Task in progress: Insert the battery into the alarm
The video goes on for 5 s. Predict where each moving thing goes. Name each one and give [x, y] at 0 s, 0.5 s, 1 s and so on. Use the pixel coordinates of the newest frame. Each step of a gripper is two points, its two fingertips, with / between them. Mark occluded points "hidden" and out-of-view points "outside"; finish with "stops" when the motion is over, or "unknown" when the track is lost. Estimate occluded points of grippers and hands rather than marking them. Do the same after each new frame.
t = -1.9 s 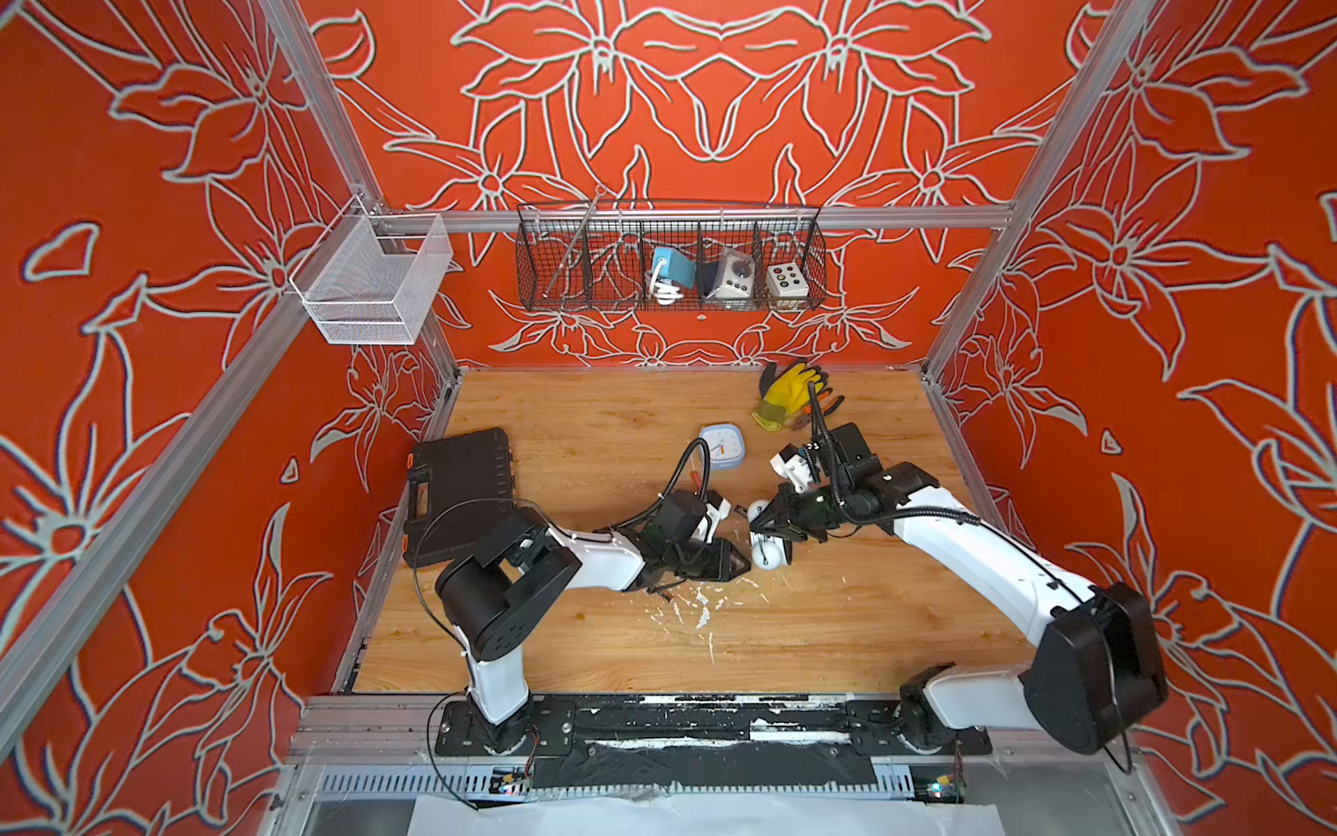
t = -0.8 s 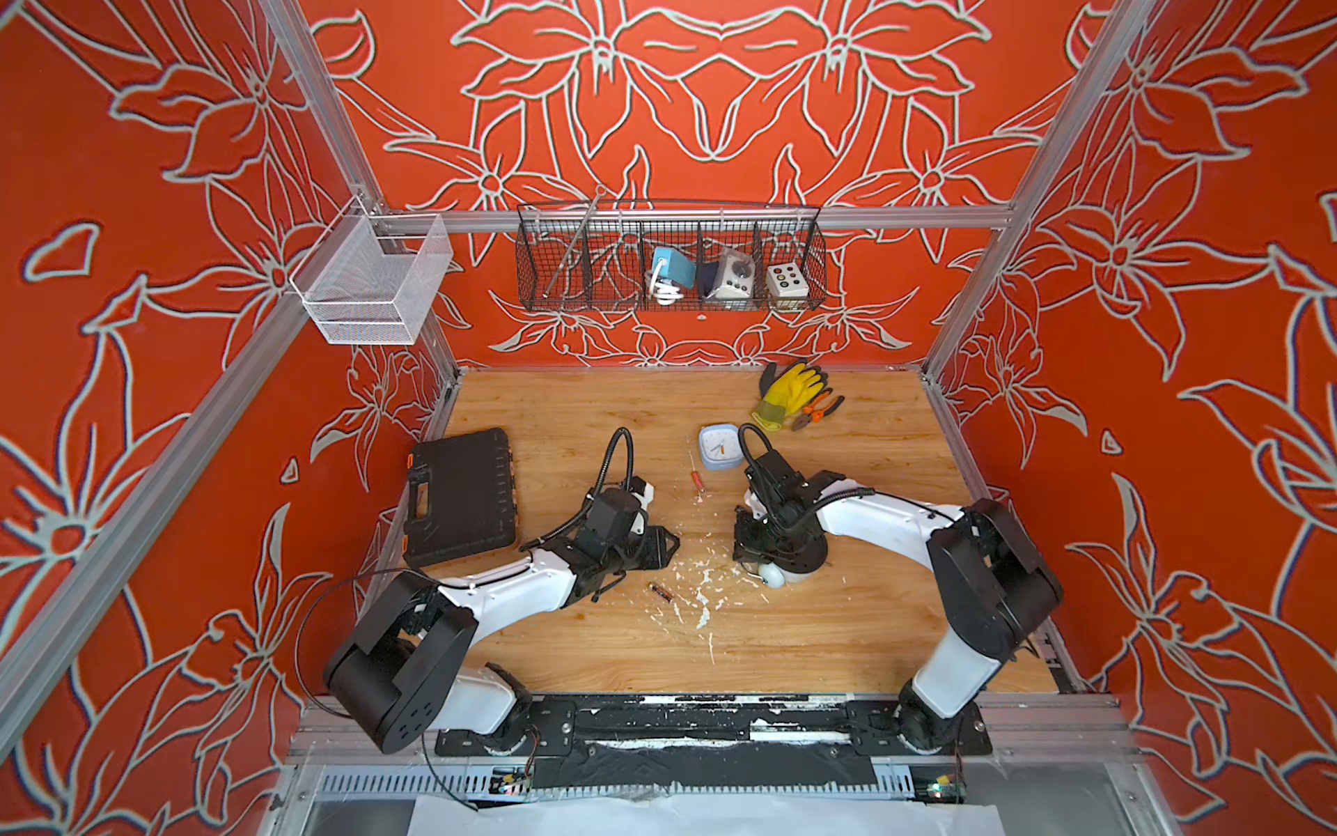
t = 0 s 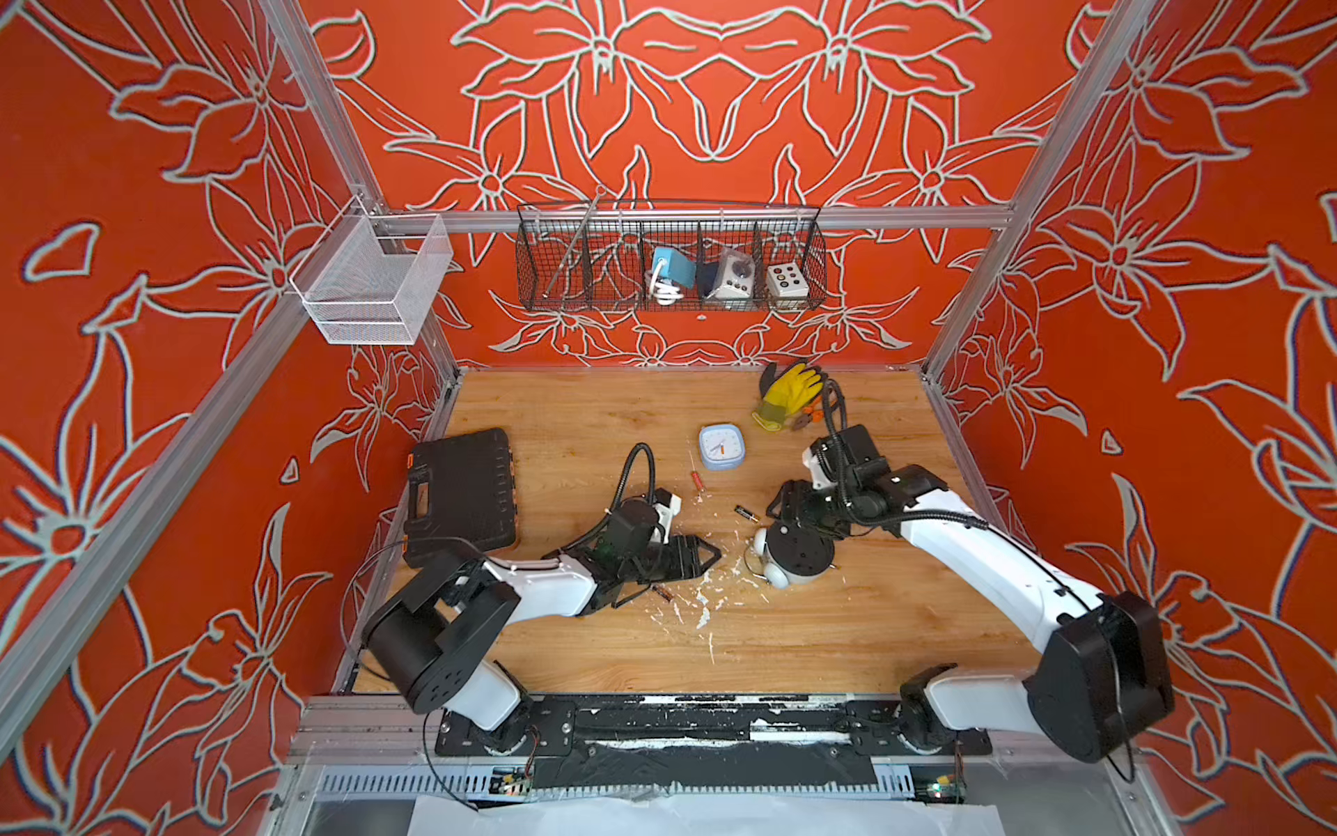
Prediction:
white twin-bell alarm clock with black back: [794, 552] [794, 550] [792, 554] [781, 560] [741, 560] [713, 558] stops
small black battery cover: [819, 548] [819, 545] [817, 550] [806, 558] [765, 557] [736, 554] stops
left gripper: [706, 571]/[721, 550] [746, 566]/[752, 560] [751, 565]/[754, 559] [733, 566]/[735, 559] [691, 561]/[694, 555] [668, 558]/[672, 549] [674, 558]/[688, 534] [686, 564]/[696, 531] [697, 570]/[703, 533] stops
right gripper: [767, 512]/[785, 525] [785, 520]/[806, 537] [795, 518]/[816, 534] [798, 516]/[819, 532] [800, 512]/[820, 527] [805, 500]/[822, 520] [799, 494]/[818, 515] [771, 502]/[789, 521] [751, 515]/[767, 535] [754, 532]/[761, 554] [750, 529]/[758, 553]

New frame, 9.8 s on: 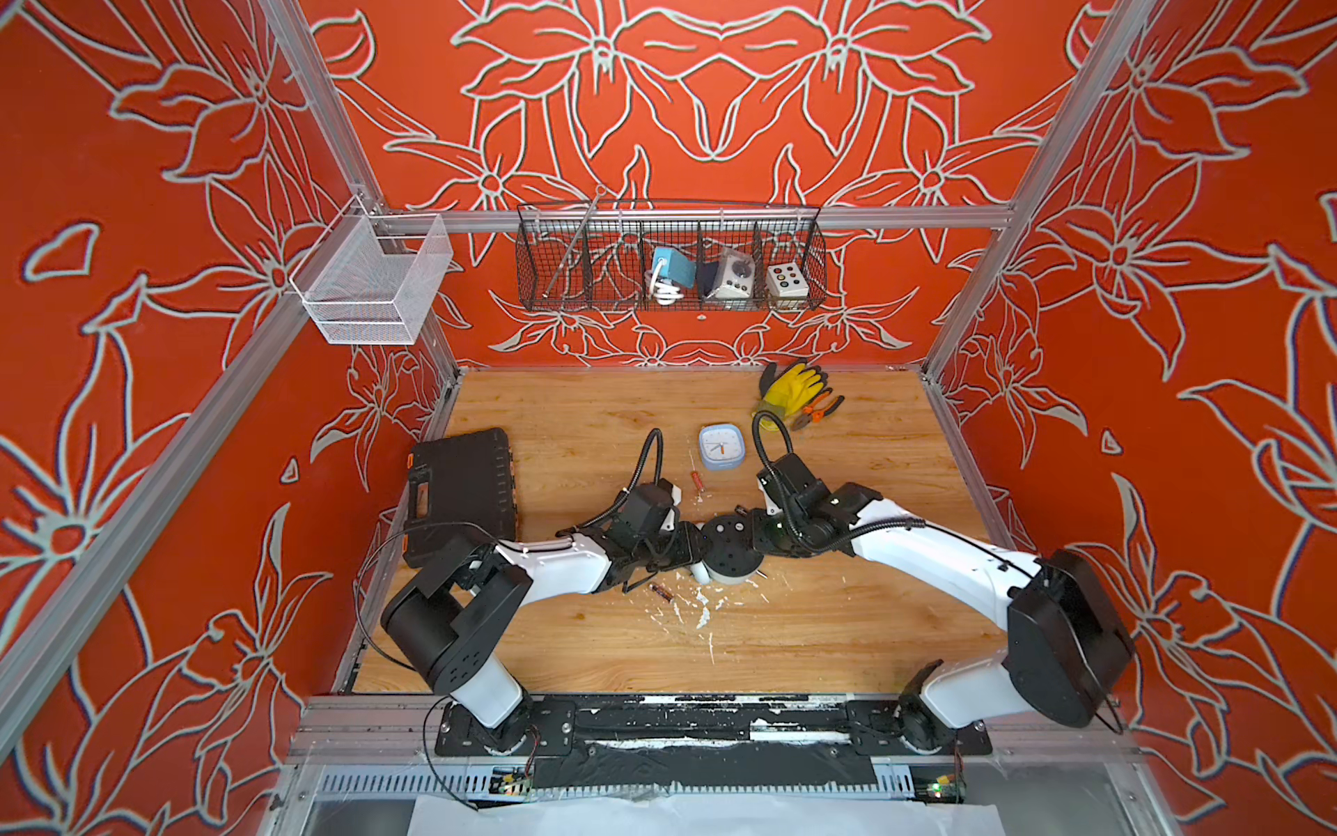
left gripper: [706, 556]/[708, 525] [706, 556]/[708, 525] [706, 556]/[708, 525] [704, 555]/[706, 523] [700, 553]/[702, 520] [700, 552]/[703, 519] [704, 553]/[707, 520] [706, 556]/[710, 522] [688, 558]/[690, 537] [675, 561]/[677, 551] [677, 563]/[679, 555]

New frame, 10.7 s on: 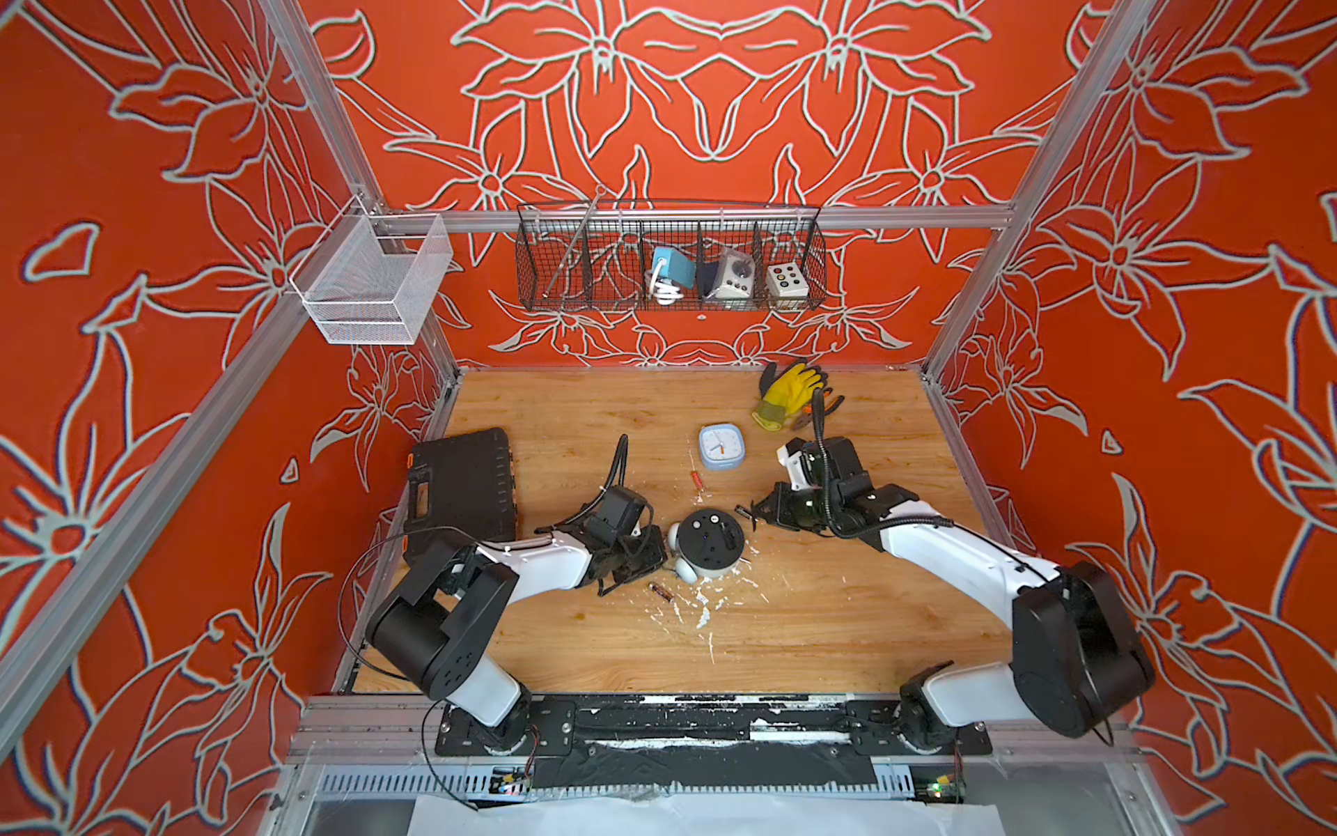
small black battery cover: [754, 520] [775, 523] [796, 526] [796, 522] [785, 527] stops
right gripper: [750, 508]/[756, 520] [764, 510]/[775, 523] [778, 511]/[795, 526] [775, 510]/[794, 523] [770, 525]/[788, 535] [766, 519]/[784, 530] [735, 485]/[750, 497] [703, 477]/[716, 487] [685, 485]/[700, 491] [685, 485]/[698, 489] [694, 474]/[704, 481]

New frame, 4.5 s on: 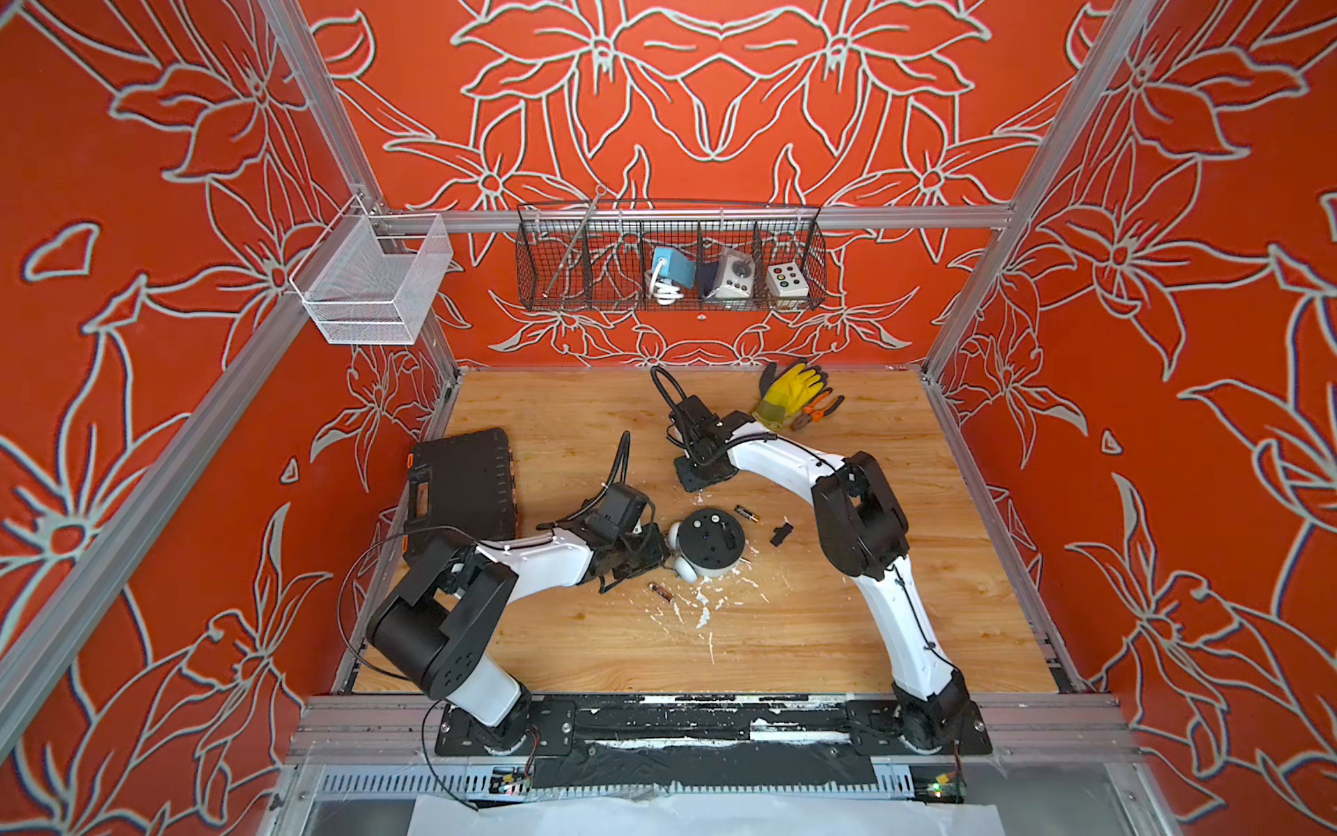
red battery: hidden hidden [712, 472] [726, 504] [739, 535] stops
left gripper: [666, 558]/[668, 552] [665, 551]/[674, 531] [665, 545]/[680, 510] [667, 544]/[685, 507] [670, 546]/[689, 508] [668, 549]/[687, 511] [668, 552]/[684, 517] [669, 554]/[679, 533] [672, 557]/[676, 546] stops
right gripper: [685, 485]/[698, 489] [694, 474]/[704, 481] [702, 464]/[711, 472] [719, 493]/[727, 501] [733, 524]/[741, 530] [729, 524]/[737, 530] [725, 526]/[734, 532] [730, 523]/[740, 532] stops

